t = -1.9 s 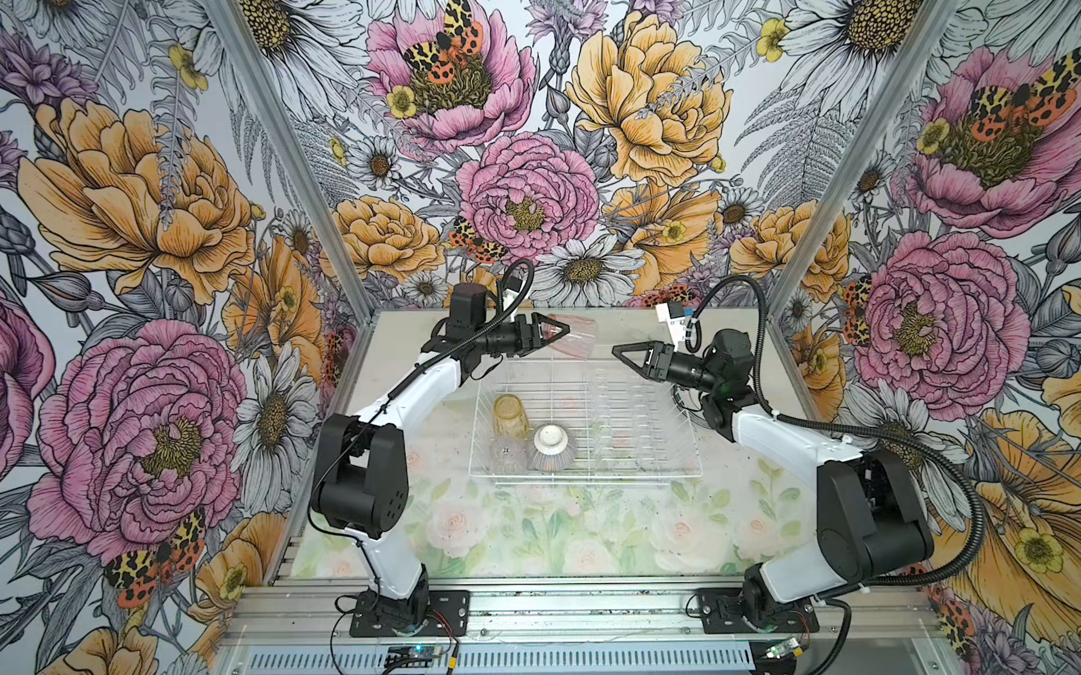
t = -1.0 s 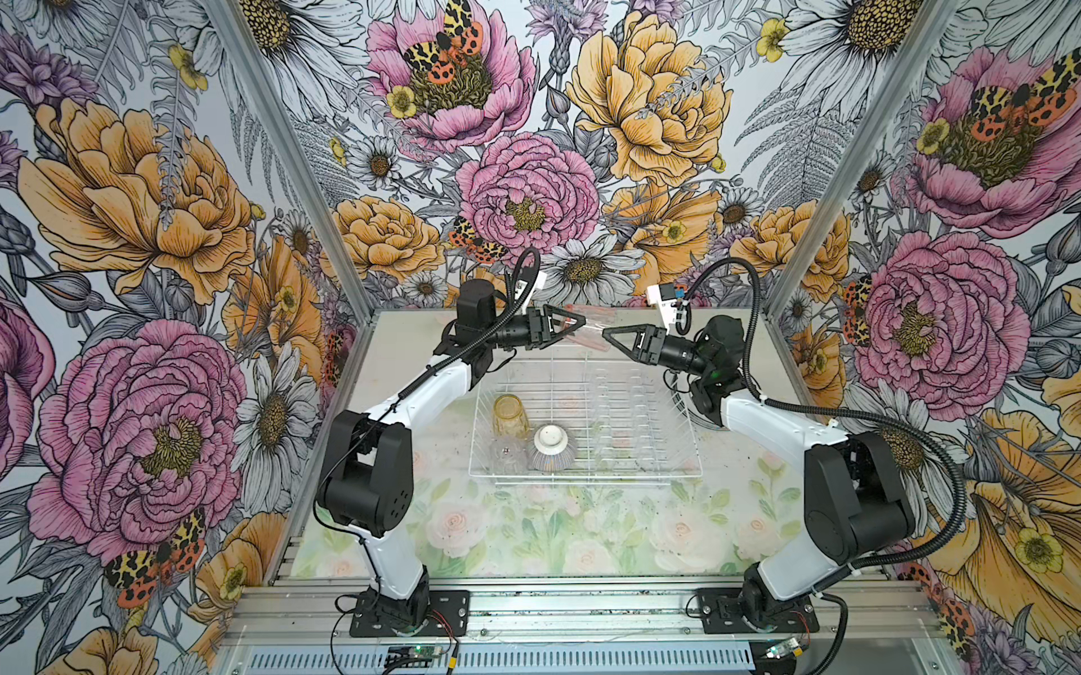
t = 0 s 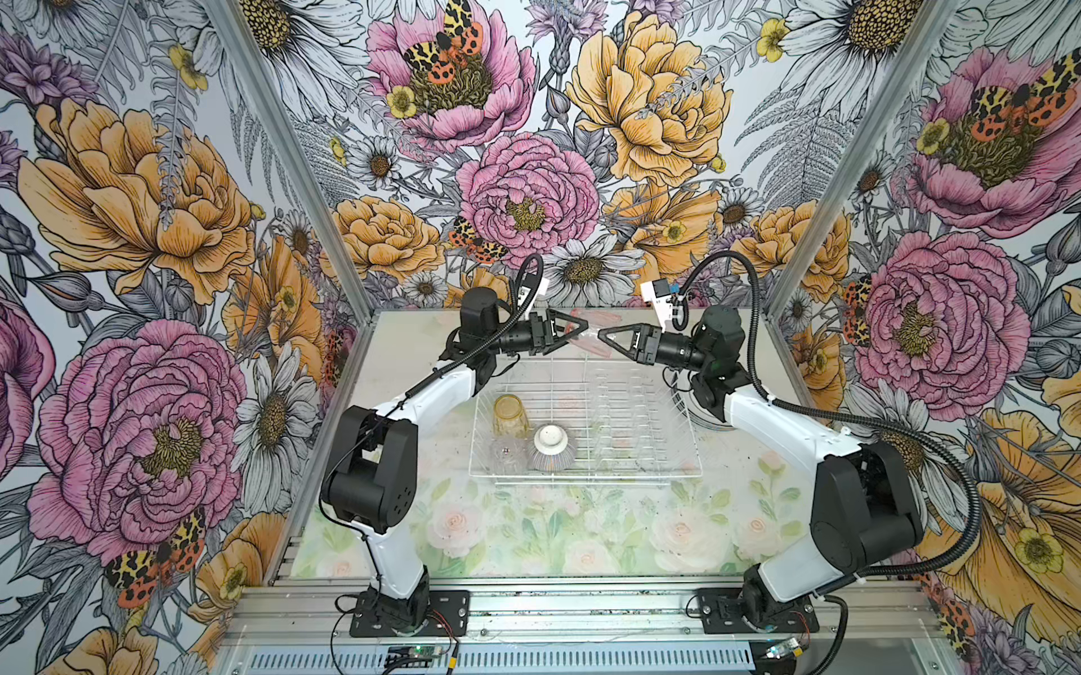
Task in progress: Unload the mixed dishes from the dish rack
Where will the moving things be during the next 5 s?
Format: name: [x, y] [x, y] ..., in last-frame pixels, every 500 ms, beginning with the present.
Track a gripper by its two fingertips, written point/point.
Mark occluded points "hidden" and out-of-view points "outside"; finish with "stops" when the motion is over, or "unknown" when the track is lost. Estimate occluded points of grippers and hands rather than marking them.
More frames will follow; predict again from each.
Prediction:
pink translucent cup: [595, 334] [602, 389] [609, 444] [620, 494] hidden hidden hidden [655, 518] stops
robot's left gripper: [579, 334]/[587, 325] [554, 327]/[575, 323] [514, 351]/[552, 353] [493, 366]/[534, 372] [484, 378]/[525, 384] [478, 381]/[519, 386] [479, 379]/[520, 383] [492, 388]/[533, 397] [494, 402]/[534, 413] [492, 410]/[532, 421] [494, 413]/[528, 423]
robot's right gripper: [600, 332]/[601, 332] [612, 336]/[613, 336] [615, 420]/[617, 418] [623, 521]/[625, 519] [639, 537]/[641, 535] [640, 542]/[642, 540] [635, 542]/[642, 533] [617, 507]/[638, 486] [623, 478]/[645, 459] [629, 472]/[652, 455] [631, 471]/[654, 454]

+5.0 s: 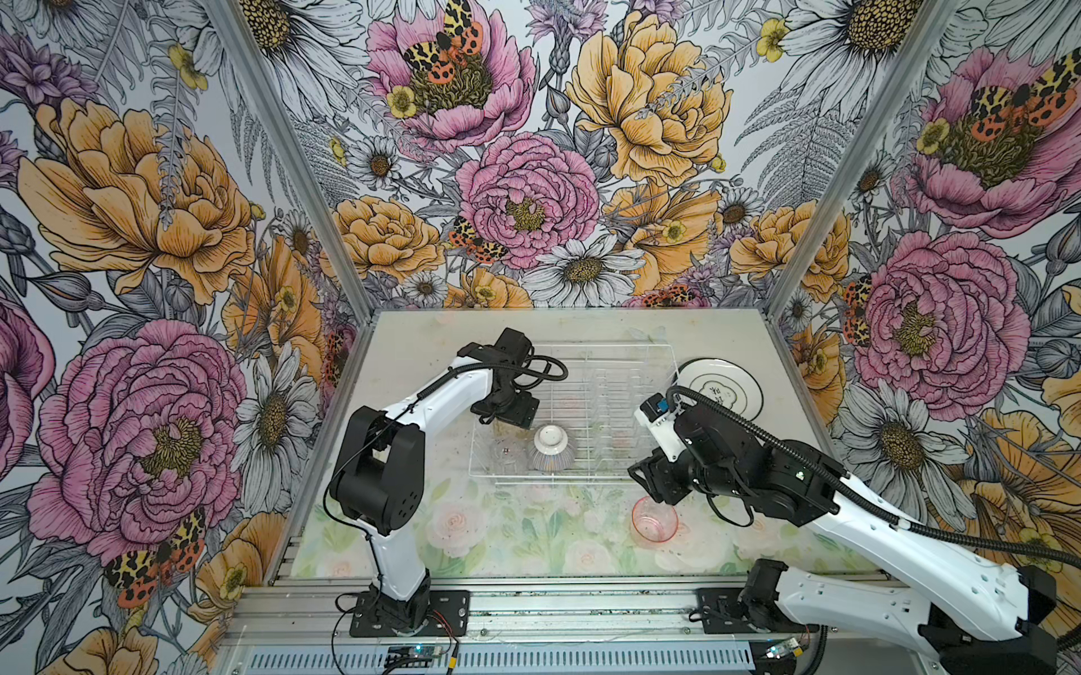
yellow translucent cup: [510, 415] [510, 415] [507, 404] [527, 373] [556, 359] [581, 359] [593, 359] [597, 357] [599, 357] [598, 390] [583, 513]
robot's left gripper: [494, 413]/[528, 423] [495, 413]/[522, 421] [489, 399]/[517, 404] [504, 369]/[528, 369] [543, 360]/[557, 358] [573, 362]/[582, 362] [581, 363]/[589, 363] [587, 360]/[592, 359] [585, 359]/[591, 357] [512, 343]/[547, 347] [479, 369]/[518, 369]
robot's right gripper: [631, 471]/[654, 454] [628, 468]/[652, 452] [626, 459]/[649, 445] [608, 444]/[626, 435] [598, 414]/[609, 407] [604, 386]/[613, 381] [602, 373]/[608, 368] [598, 365]/[599, 364] [598, 364]/[598, 363] [595, 404]/[597, 403] [578, 526]/[579, 523]

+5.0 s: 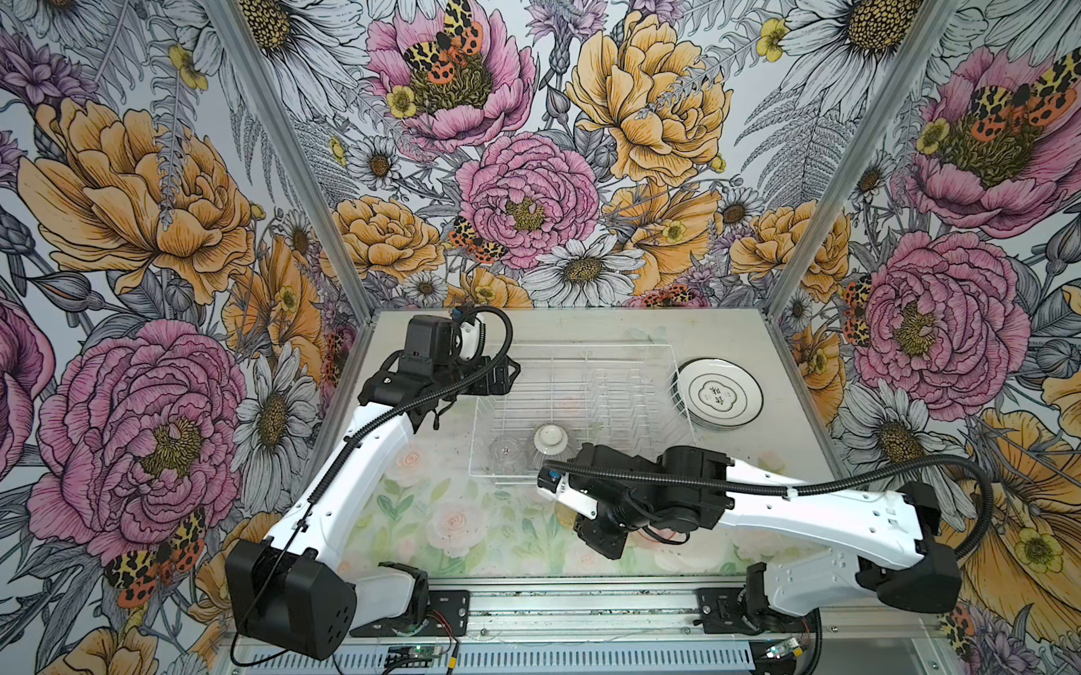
clear cup: [508, 452] [508, 452] [508, 452] [508, 452] [508, 452] [508, 452] [508, 452] [508, 452] [508, 451] [507, 445] [511, 426]
robot's left gripper: [479, 369]/[518, 369] [473, 370]/[512, 370] [470, 370]/[510, 370] [471, 372]/[511, 371] [476, 380]/[516, 381] [485, 421]/[528, 431] [484, 444]/[527, 456] [487, 451]/[529, 462] [491, 453]/[523, 462] [493, 451]/[522, 460] [488, 428]/[517, 433]
robot's right gripper: [578, 526]/[579, 523] [588, 543]/[589, 540] [595, 539]/[596, 536] [596, 538]/[597, 533] [593, 536]/[599, 517] [615, 461]/[632, 438] [610, 458]/[627, 436] [617, 457]/[635, 436] [616, 456]/[635, 436] [615, 455]/[634, 434] [604, 451]/[621, 433]

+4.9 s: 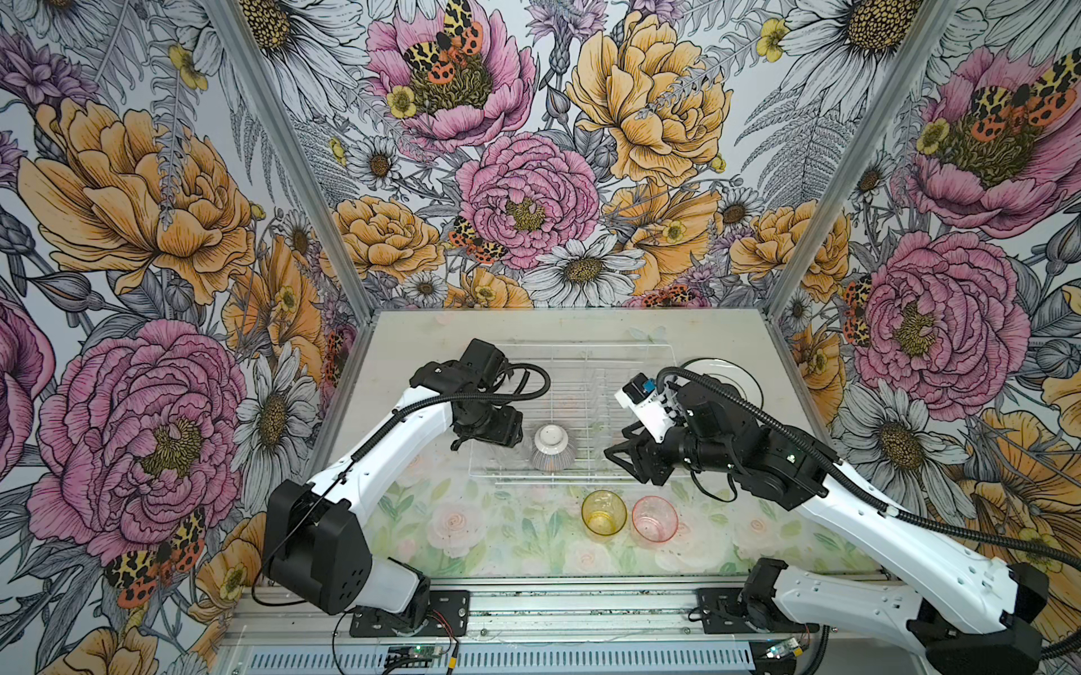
clear cup: [507, 434] [530, 395] [556, 382] [578, 371] [586, 372] [589, 374] [586, 393] [558, 468] hidden hidden hidden
robot's left gripper: [490, 434]/[519, 439] [505, 397]/[528, 398] [543, 378]/[554, 377] [560, 376]/[569, 376] [574, 375]/[580, 375] [577, 374]/[585, 375] [514, 342]/[545, 345] [473, 363]/[513, 360] [464, 365]/[505, 362] stops
robot's right gripper: [607, 452]/[624, 433] [593, 443]/[603, 430] [593, 421]/[599, 413] [591, 400]/[595, 392] [589, 384]/[590, 381] [589, 383]/[589, 382] [593, 395]/[594, 393] [553, 479]/[554, 476] [556, 537]/[556, 533] stops

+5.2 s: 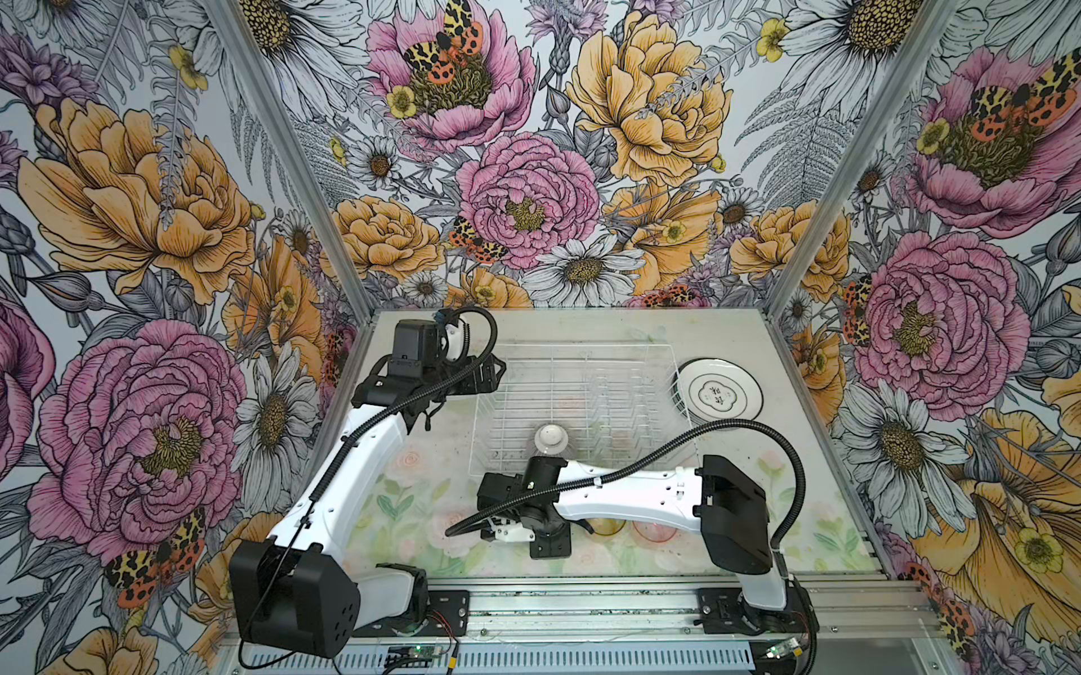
robot's left gripper: [465, 370]/[504, 367] [465, 370]/[505, 368] [466, 372]/[505, 370] [481, 385]/[520, 386] [504, 398]/[544, 407] [530, 424]/[564, 440] [538, 428]/[568, 443] [540, 433]/[567, 446] [544, 433]/[564, 443] [541, 431]/[560, 440] [535, 424]/[555, 430]
robot's right gripper: [554, 540]/[554, 536] [555, 541]/[555, 529] [553, 533]/[553, 513] [561, 481]/[566, 458] [599, 428]/[613, 412] [617, 417]/[633, 404] [628, 414]/[644, 403] [632, 416]/[649, 406] [632, 415]/[649, 405] [630, 419]/[646, 410] [615, 427]/[629, 420]

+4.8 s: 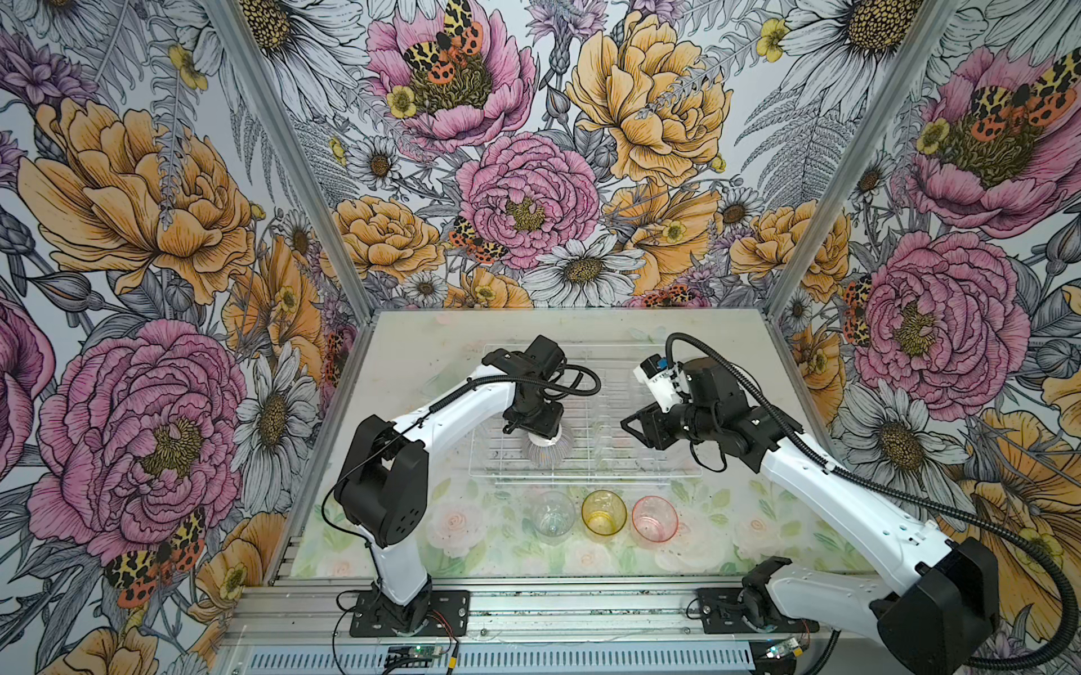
small striped bowl: [544, 440] [547, 432] [558, 422] [569, 413] [579, 405] [586, 399] [593, 394] stops
robot's left gripper: [535, 427]/[554, 434] [535, 422]/[554, 426] [540, 414]/[556, 415] [546, 406]/[560, 405] [556, 398]/[568, 397] [561, 394]/[572, 392] [570, 389]/[580, 388] [577, 391]/[586, 390] [578, 391]/[587, 389] [577, 391]/[589, 389] [566, 382]/[582, 379]
robot's right gripper: [622, 424]/[637, 416] [604, 438]/[615, 432] [601, 435]/[610, 432] [599, 425]/[604, 423] [598, 414]/[601, 412] [597, 404]/[598, 402] [595, 400]/[596, 399] stops

